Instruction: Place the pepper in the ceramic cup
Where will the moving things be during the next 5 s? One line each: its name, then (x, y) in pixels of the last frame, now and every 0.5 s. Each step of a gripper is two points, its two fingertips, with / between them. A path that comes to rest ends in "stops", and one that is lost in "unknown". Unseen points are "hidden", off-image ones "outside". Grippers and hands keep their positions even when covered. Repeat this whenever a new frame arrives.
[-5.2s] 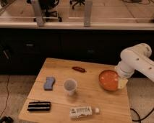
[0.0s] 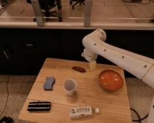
robot's right gripper: (91, 71)/(82, 59) (90, 71)/(80, 59) (89, 71)/(79, 59) (88, 70)/(78, 59) (87, 70)/(77, 59) (85, 71)/(75, 61) (85, 73)/(75, 64) (84, 75)/(75, 66) (84, 76)/(74, 67) (84, 77)/(74, 69) (81, 76)/(75, 72)

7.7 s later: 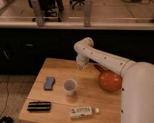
robot's right gripper: (83, 74)/(78, 70) (82, 71)/(80, 70) (83, 72)/(79, 69) (86, 74)/(76, 65) (87, 73)/(78, 62) (87, 72)/(81, 61) (87, 71)/(83, 60) (88, 70)/(87, 59) (89, 70)/(88, 58) (89, 70)/(90, 58) (91, 70)/(92, 59)

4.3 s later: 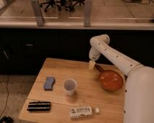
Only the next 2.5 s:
robot's right gripper: (89, 70)/(89, 58) (90, 70)/(91, 58) (91, 71)/(94, 59) (93, 72)/(96, 61) (93, 73)/(96, 63) (93, 73)/(96, 65)

